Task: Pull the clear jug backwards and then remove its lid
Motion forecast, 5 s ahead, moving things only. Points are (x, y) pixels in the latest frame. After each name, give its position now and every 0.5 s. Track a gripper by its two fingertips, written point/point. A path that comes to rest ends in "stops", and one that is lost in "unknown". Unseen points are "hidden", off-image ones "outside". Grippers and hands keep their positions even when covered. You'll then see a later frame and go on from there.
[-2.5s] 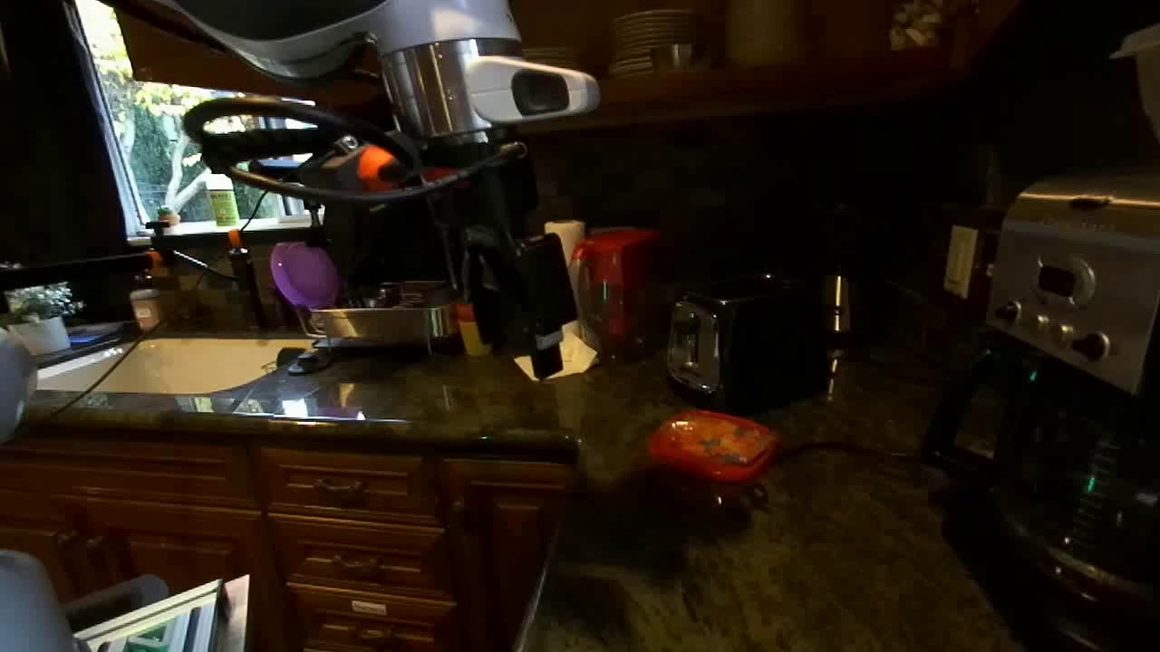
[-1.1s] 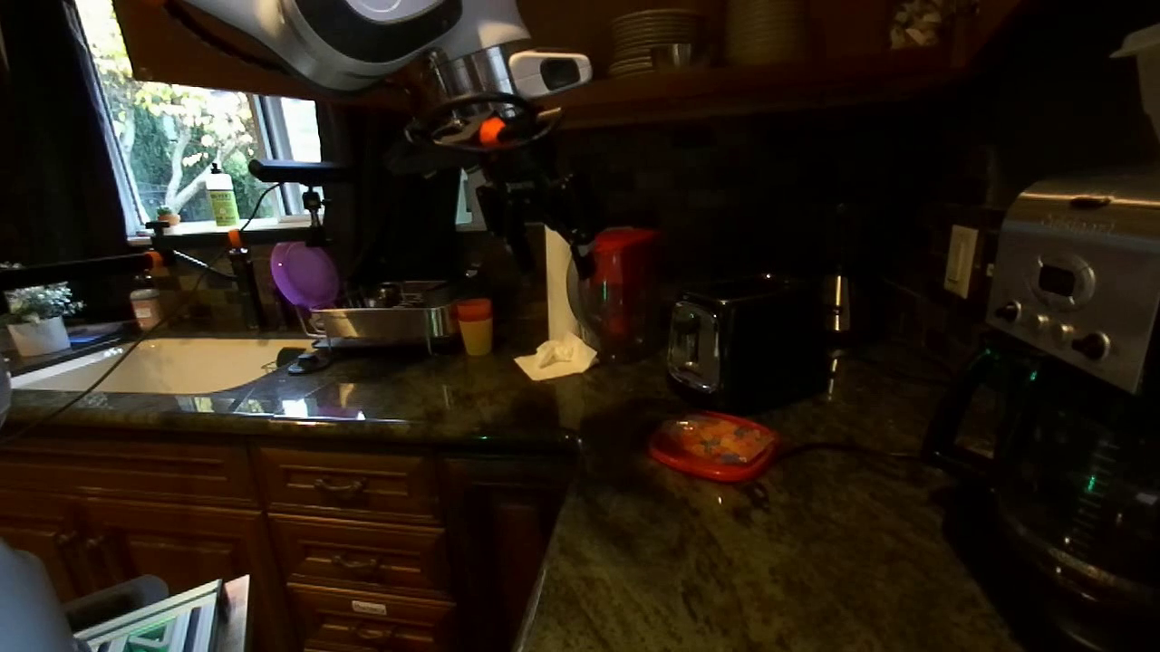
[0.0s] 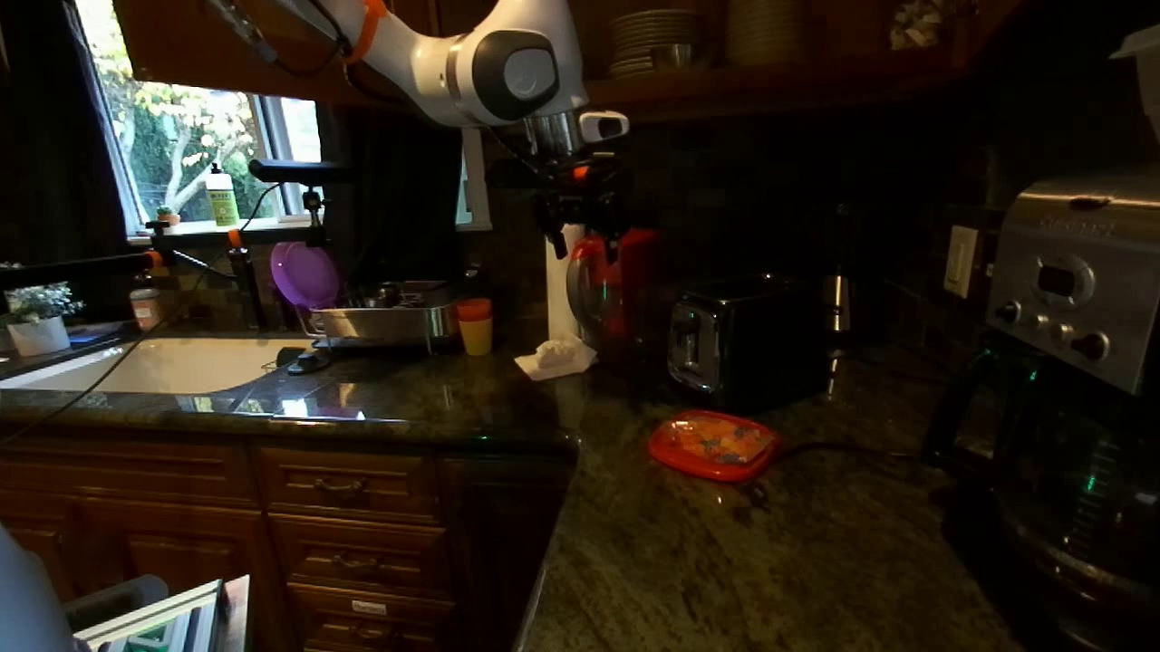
clear jug with red insert: (616, 295) (616, 295) (616, 295) (616, 295) (617, 295) (618, 296) (618, 298) (617, 298) (606, 300) (598, 312) (595, 317)
red jug lid: (620, 235) (620, 235) (620, 235) (620, 235) (621, 235) (625, 235) (630, 235) (631, 235) (616, 234) (603, 242) (599, 246)
black robot gripper: (560, 257)/(613, 261) (534, 249)/(582, 253) (544, 264)/(591, 268) (555, 274)/(599, 277) (569, 282)/(604, 283) (585, 275)/(598, 277) (588, 267)/(599, 269) (589, 263)/(598, 264) (577, 264)/(586, 266) (563, 279)/(573, 281) (550, 280)/(575, 283)

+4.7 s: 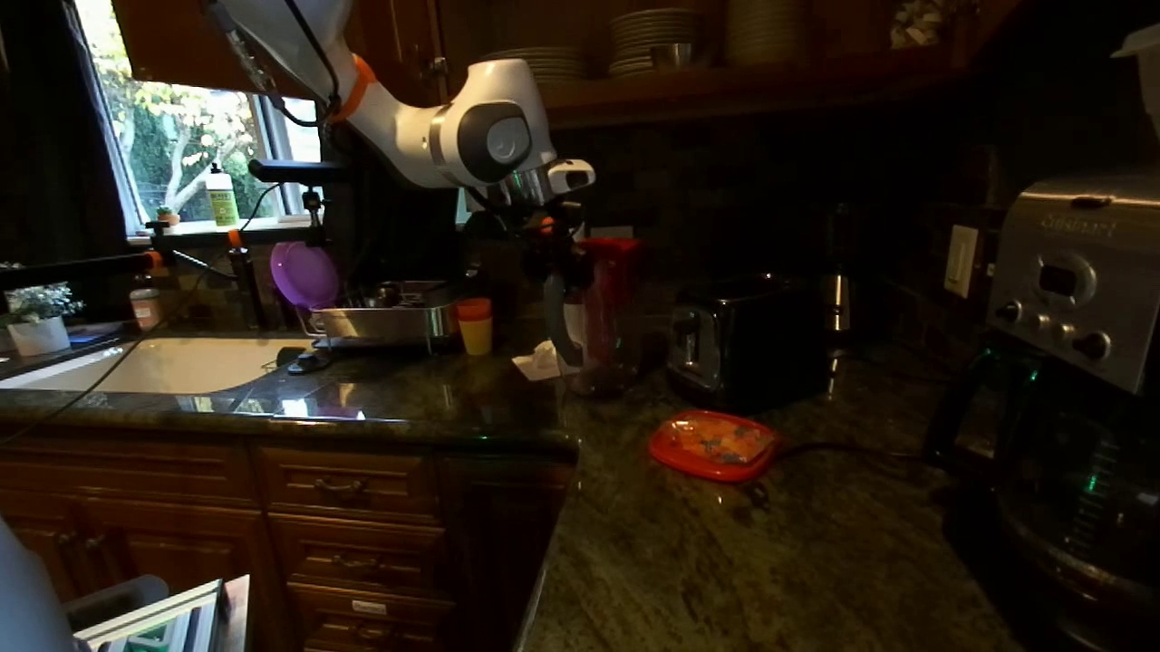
red jug lid: (600, 246) (598, 246) (598, 246) (598, 246) (598, 246) (600, 246) (599, 245) (604, 235) (616, 219) (625, 209) (654, 250)
black robot gripper: (558, 286)/(569, 288) (546, 277)/(578, 280) (533, 261)/(584, 265) (533, 265)/(579, 269) (544, 270)/(582, 273) (555, 267)/(572, 268) (556, 258)/(566, 258) (563, 237)/(573, 236) (580, 208)/(590, 207) (592, 185)/(604, 181) (604, 199)/(645, 194)

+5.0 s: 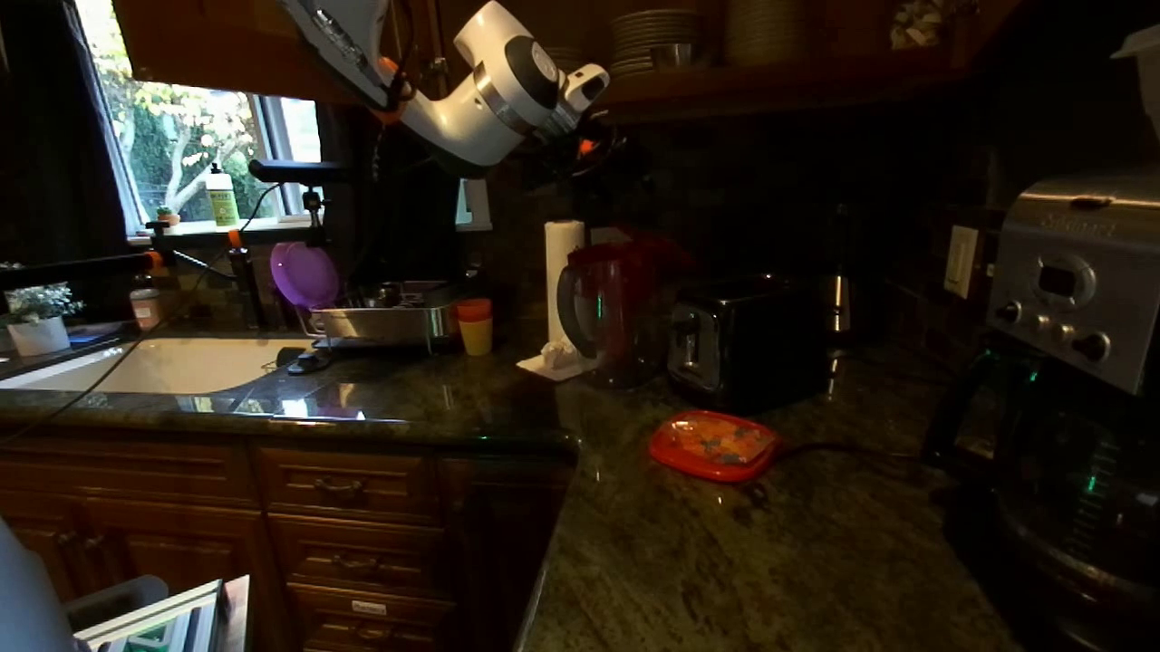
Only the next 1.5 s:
black robot gripper: (604, 199)/(645, 194) (595, 216)/(642, 214) (564, 235)/(612, 233) (533, 252)/(582, 250)

